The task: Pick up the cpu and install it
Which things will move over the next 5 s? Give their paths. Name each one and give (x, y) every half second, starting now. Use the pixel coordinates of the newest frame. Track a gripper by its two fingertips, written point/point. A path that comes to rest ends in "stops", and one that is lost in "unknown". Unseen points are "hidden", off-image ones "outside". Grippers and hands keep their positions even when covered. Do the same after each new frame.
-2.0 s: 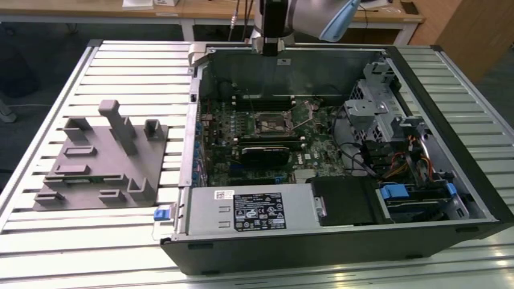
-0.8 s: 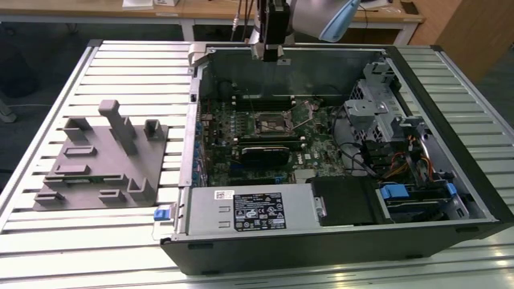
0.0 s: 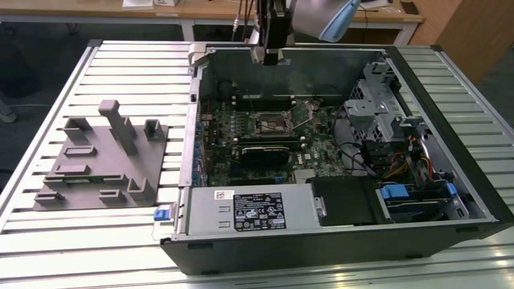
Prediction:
silver CPU chip: (267, 54) (267, 56) (266, 57) (266, 60) (266, 63) (266, 66) (267, 70) (267, 72) (267, 74) stops
gripper: (270, 69)/(265, 53) (270, 70)/(264, 55) (270, 72)/(264, 56) (270, 73)/(264, 58) (270, 77)/(264, 61) (270, 79)/(264, 64) (270, 82)/(265, 67) (270, 85)/(265, 70) (270, 88)/(266, 73) stops

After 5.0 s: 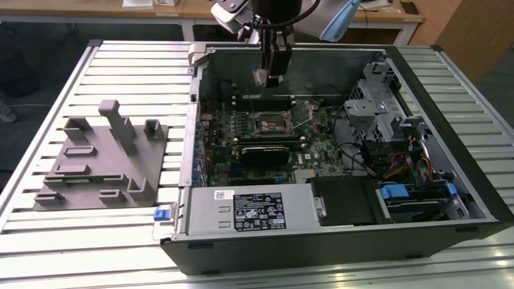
silver CPU chip: (268, 76) (269, 78) (270, 80) (273, 81) (275, 83) (276, 86) (276, 89) (277, 92) (278, 95) stops
gripper: (271, 90)/(267, 75) (271, 91)/(267, 76) (271, 93)/(268, 78) (274, 95)/(271, 80) (277, 96)/(274, 81) (277, 99)/(273, 84) (277, 102)/(274, 87) (278, 104)/(274, 90) (279, 107)/(275, 92) (279, 110)/(276, 95) (279, 111)/(276, 97)

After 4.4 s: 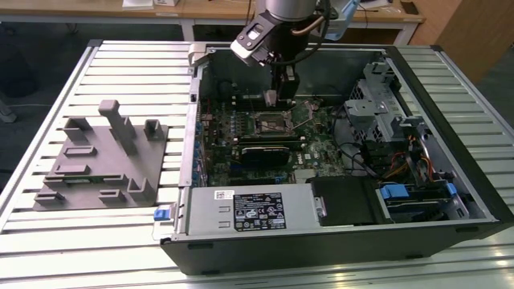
silver CPU chip: (279, 97) (279, 98) (279, 99) (279, 101) (278, 101) (278, 102) (278, 104) (278, 106) (278, 109) stops
gripper: (279, 109)/(276, 95) (279, 111)/(276, 97) (279, 112)/(276, 97) (279, 113)/(276, 98) (279, 114)/(275, 99) (279, 115)/(275, 100) (279, 116)/(275, 102) (279, 119)/(275, 104) (279, 121)/(275, 106) stops

